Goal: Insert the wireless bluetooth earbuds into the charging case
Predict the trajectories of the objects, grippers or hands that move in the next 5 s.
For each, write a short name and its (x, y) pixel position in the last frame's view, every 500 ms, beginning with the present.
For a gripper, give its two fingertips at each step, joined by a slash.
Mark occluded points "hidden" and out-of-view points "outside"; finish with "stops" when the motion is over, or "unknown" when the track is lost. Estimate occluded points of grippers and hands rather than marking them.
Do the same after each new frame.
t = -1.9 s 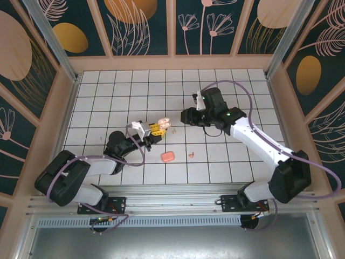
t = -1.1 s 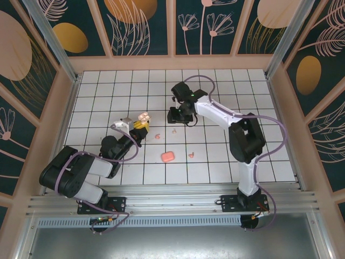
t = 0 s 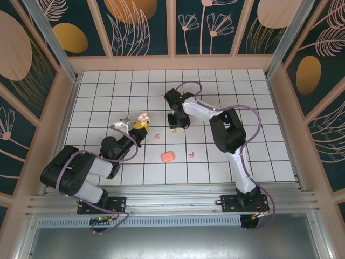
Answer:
robot's right gripper: (174, 128)/(179, 127) (179, 134)/(183, 133) (178, 134)/(184, 132) (175, 134)/(179, 131) stops

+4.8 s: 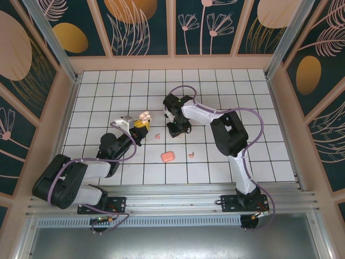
pale pink charging case: (145, 117) (146, 117) (147, 117) (153, 119) (158, 120) (162, 117) (162, 116) (161, 114) (161, 113) stops
robot's left gripper: (146, 121)/(148, 123) (146, 121)/(148, 122) (147, 122)/(149, 123) (153, 124)/(155, 125) (158, 124)/(160, 126) (162, 122)/(164, 123) (163, 120)/(164, 122) (162, 117)/(164, 118) stops
robot's right gripper: (175, 136)/(179, 134) (175, 136)/(179, 134) (176, 134)/(180, 133) (174, 125)/(177, 125) (177, 115)/(179, 116) (170, 108)/(173, 108) (164, 108)/(166, 108) (161, 110)/(164, 110) stops

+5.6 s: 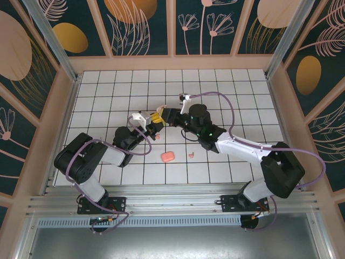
pale pink charging case: (162, 111) (162, 111) (163, 112) (164, 111) (169, 114) (171, 119) (171, 121) (171, 122) (171, 122) (171, 116) (178, 109)
pale pink earbud: hidden hidden hidden hidden (172, 115) (174, 120) (174, 122) (174, 124) hidden hidden hidden
robot's left gripper: (163, 115)/(165, 117) (163, 116)/(165, 118) (164, 116)/(165, 118) (164, 115)/(166, 117) (168, 118)/(169, 120) (169, 122)/(170, 124) (169, 123)/(170, 126) (169, 124)/(170, 127) (169, 124)/(171, 126) (169, 118)/(170, 121) (175, 109)/(177, 109)
robot's right gripper: (162, 110)/(165, 110) (162, 111)/(166, 111) (162, 110)/(167, 111) (162, 109)/(168, 109) (176, 98)/(184, 95) (180, 119)/(185, 102) (177, 128)/(176, 109) (173, 128)/(172, 112) (174, 129)/(173, 117) (181, 130)/(182, 119) (200, 105)/(207, 106)

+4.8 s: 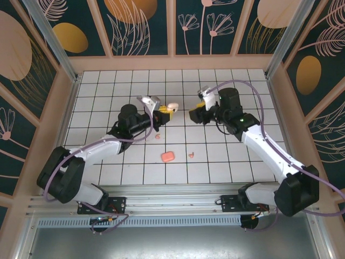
pale pink charging case: (172, 107) (186, 110) (199, 114) (208, 116) (208, 117) (208, 118) (208, 119) (208, 119) (208, 119) (208, 119) hidden
robot's left gripper: (170, 110)/(172, 111) (185, 111)/(187, 111) (206, 116)/(207, 115) (206, 119)/(208, 118) (209, 120)/(211, 119) (204, 122)/(208, 119) (198, 113)/(204, 112) (171, 131)/(178, 129) (168, 148)/(176, 146) (163, 151)/(173, 148) (162, 153)/(174, 148)
robot's right gripper: (189, 112)/(196, 107) (212, 106)/(218, 110) (223, 108)/(229, 114) (227, 110)/(233, 116) (226, 111)/(232, 116) (226, 111)/(231, 116) (223, 111)/(228, 116) (216, 115)/(222, 120) (208, 119)/(215, 123) (205, 120)/(212, 123) (202, 118)/(210, 122)

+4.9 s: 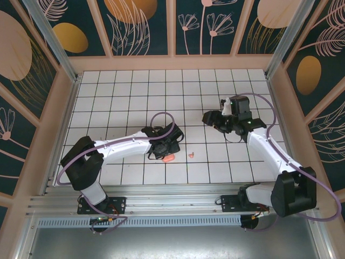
coral charging case: (168, 157) (168, 157) (168, 157) (168, 157) hidden (187, 134) (190, 135) (192, 135) (194, 134) (194, 130) (194, 126)
robot's left gripper: (163, 152)/(174, 148) (161, 156)/(174, 151) (161, 161)/(174, 156) (162, 160)/(172, 157) (172, 142)/(181, 143) (182, 128)/(188, 136) (184, 126)/(188, 136) (189, 126)/(193, 136) (189, 126)/(193, 135) (189, 123)/(194, 136) (175, 107)/(184, 124)
robot's right gripper: (203, 119)/(210, 123) (202, 118)/(209, 121) (202, 118)/(209, 122) (201, 119)/(208, 122) (202, 118)/(209, 121) (207, 114)/(212, 116) (202, 125)/(206, 125) (195, 130)/(198, 130) (193, 132)/(196, 132) (193, 131)/(195, 131) (197, 127)/(199, 126)

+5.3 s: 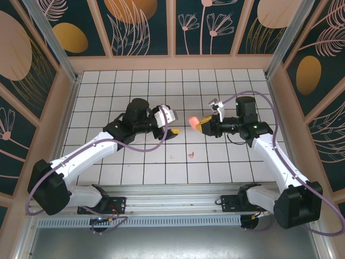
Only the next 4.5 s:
coral charging case: (195, 123) (193, 130) (187, 135) (185, 135) (186, 136) (186, 137) (187, 138) (187, 137) (187, 135) (187, 133)
robot's left gripper: (173, 113)/(179, 129) (179, 125)/(179, 139) (181, 127)/(181, 139) (182, 132)/(181, 139) (182, 134)/(182, 137) (183, 140)/(183, 143) (185, 138)/(185, 140) stops
robot's right gripper: (197, 126)/(199, 124) (198, 133)/(198, 130) (191, 138)/(191, 134) (189, 138)/(188, 134) (188, 140)/(187, 130) (194, 143)/(194, 129) (192, 142)/(191, 129) (191, 138)/(191, 125) (191, 135)/(191, 123) (192, 129)/(194, 117)

